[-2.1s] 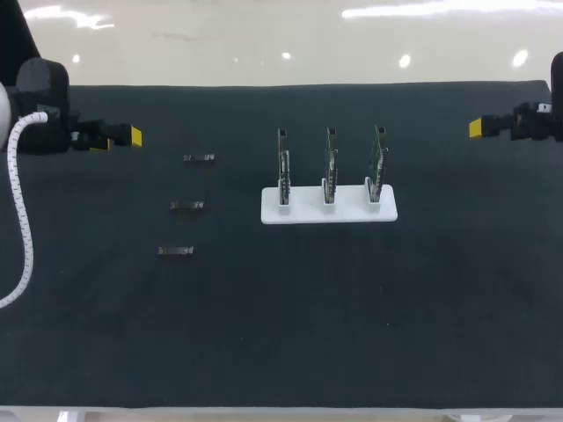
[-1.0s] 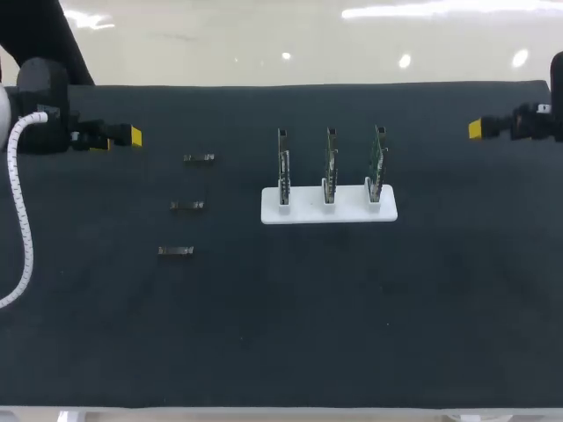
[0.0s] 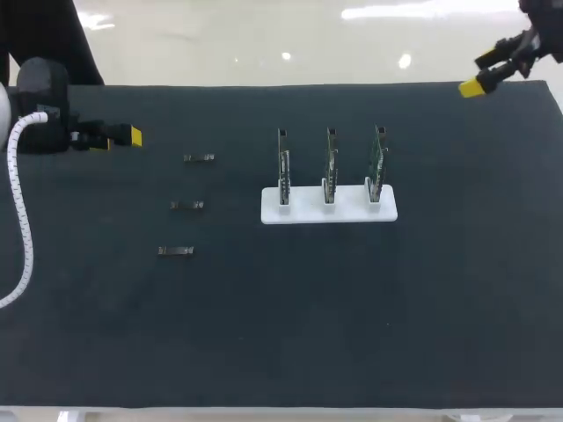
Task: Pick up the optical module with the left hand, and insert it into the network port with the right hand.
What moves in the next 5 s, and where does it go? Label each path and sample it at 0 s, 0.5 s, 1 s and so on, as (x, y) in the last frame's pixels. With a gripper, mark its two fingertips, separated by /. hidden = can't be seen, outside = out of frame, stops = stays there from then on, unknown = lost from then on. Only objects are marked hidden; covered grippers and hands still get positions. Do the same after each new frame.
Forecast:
robot's left gripper: (102, 145)/(143, 140) (102, 145)/(143, 140) (102, 145)/(143, 140) (95, 153)/(132, 160) (74, 158)/(102, 188) (93, 165)/(103, 214) (98, 164)/(97, 215) (129, 191)/(116, 239) (143, 198)/(129, 242) (150, 203)/(134, 246) (139, 203)/(126, 245)
robot's right gripper: (464, 92)/(479, 68) (416, 95)/(428, 75) (410, 98)/(424, 77) stops

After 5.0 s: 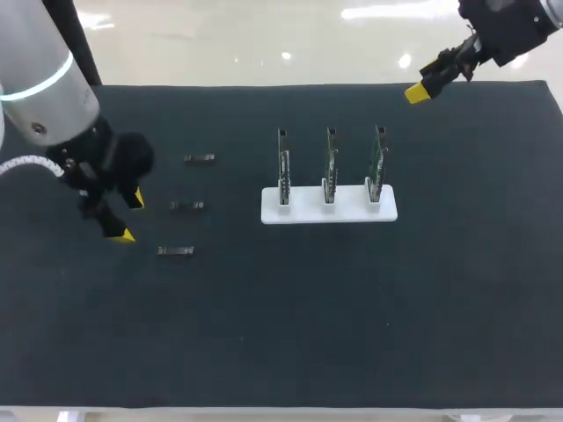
small metal optical module: (175, 251) (175, 251) (175, 251) (175, 251) (177, 249) (176, 236) (161, 201) (135, 168) (113, 143) (139, 129) (179, 119)
robot's left gripper: (139, 203)/(126, 245) (150, 214)/(142, 257) (159, 218)/(153, 261) (161, 223)/(156, 266) (163, 235)/(161, 262) (167, 234)/(165, 253) (146, 200)/(143, 218) (126, 152)/(120, 171) (113, 141)/(105, 160) (117, 135)/(109, 153) (180, 123)/(177, 141)

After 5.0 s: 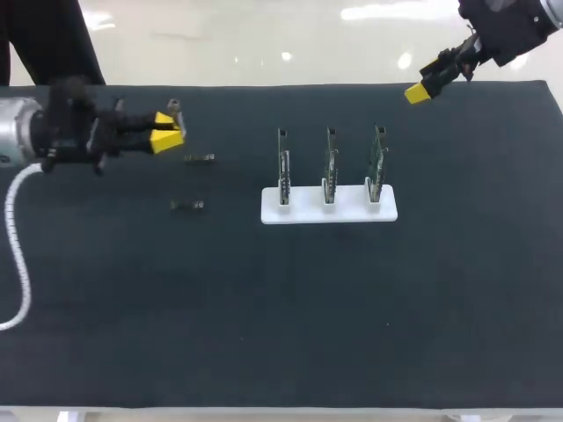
small metal optical module: (179, 119) (235, 107) (254, 101) (259, 99) stops
robot's left gripper: (180, 123)/(177, 141) (237, 113)/(235, 130) (261, 106)/(259, 123) stops
robot's right gripper: (410, 98)/(424, 78) (410, 98)/(424, 78) (410, 98)/(424, 78) (410, 98)/(424, 78) (411, 91)/(418, 62) (350, 71)/(355, 45) (321, 69)/(330, 44) (318, 74)/(323, 46) (272, 98)/(289, 70) (262, 118)/(279, 77) (252, 112)/(267, 72)

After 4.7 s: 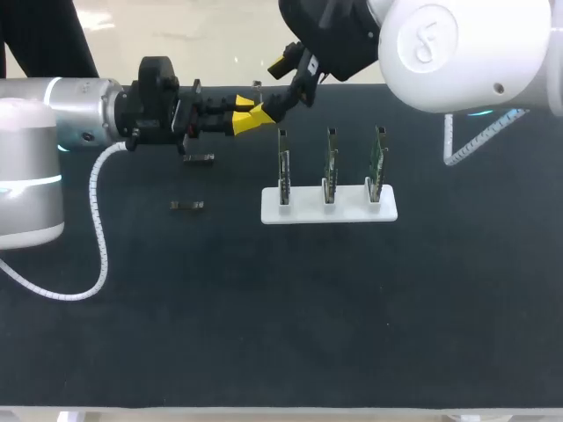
small metal optical module: (259, 99) (259, 99) (259, 99) (259, 99) (258, 100) (257, 100) (258, 100) (264, 101) (272, 103) (280, 106) (282, 114)
robot's left gripper: (261, 105)/(259, 122) (261, 105)/(259, 122) (261, 105)/(259, 122) (261, 105)/(259, 121) (263, 95)/(257, 133) (234, 90)/(227, 128) (197, 90)/(186, 131) (189, 88)/(175, 129) stops
robot's right gripper: (257, 116)/(274, 76) (248, 111)/(263, 71) (252, 101)/(260, 78) (251, 92)/(254, 86) (249, 92)/(252, 86) (250, 91)/(252, 85) (251, 92)/(253, 86) (250, 90)/(252, 84) (260, 94)/(261, 87) (275, 100)/(275, 94) (280, 107)/(280, 100)

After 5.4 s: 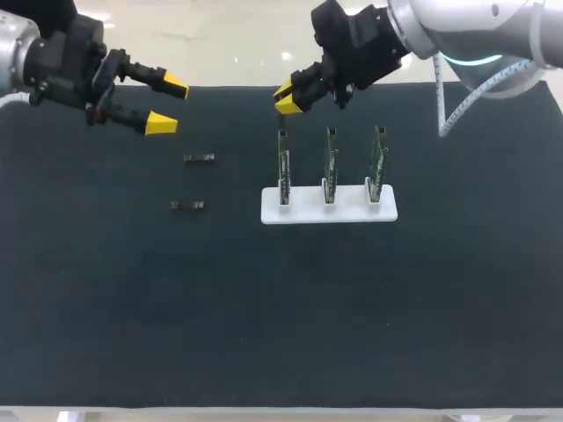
robot's right gripper: (280, 108)/(279, 102) (278, 110)/(278, 103) (279, 111)/(278, 105) (279, 113)/(279, 106) (282, 112)/(282, 106) (280, 114)/(280, 108) (283, 116)/(283, 109) (280, 116)/(280, 109) (280, 128)/(280, 94) (279, 114)/(280, 95) (279, 110)/(279, 109)

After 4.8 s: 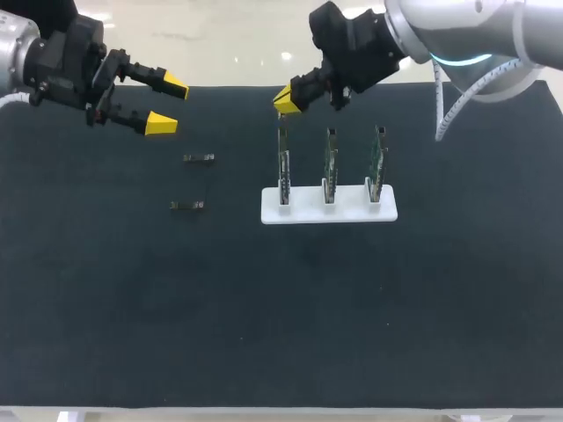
small metal optical module: (281, 126) (281, 130) (281, 133) (281, 137) stops
robot's left gripper: (188, 89)/(174, 129) (188, 89)/(174, 129) (188, 89)/(174, 129) (188, 89)/(174, 129) (188, 89)/(174, 129) (188, 89)/(174, 129) (188, 89)/(174, 130) (188, 89)/(174, 130) (188, 89)/(174, 130) (188, 89)/(174, 130) (161, 112)/(149, 151)
robot's right gripper: (279, 110)/(279, 104) (281, 118)/(281, 117) (279, 123)/(279, 122) (278, 127)/(278, 126) (277, 128)/(277, 128) (289, 104)/(289, 104) (350, 98)/(350, 97) (388, 100)/(387, 99) (392, 109)/(387, 88) (393, 118)/(386, 81) (394, 118)/(386, 81)

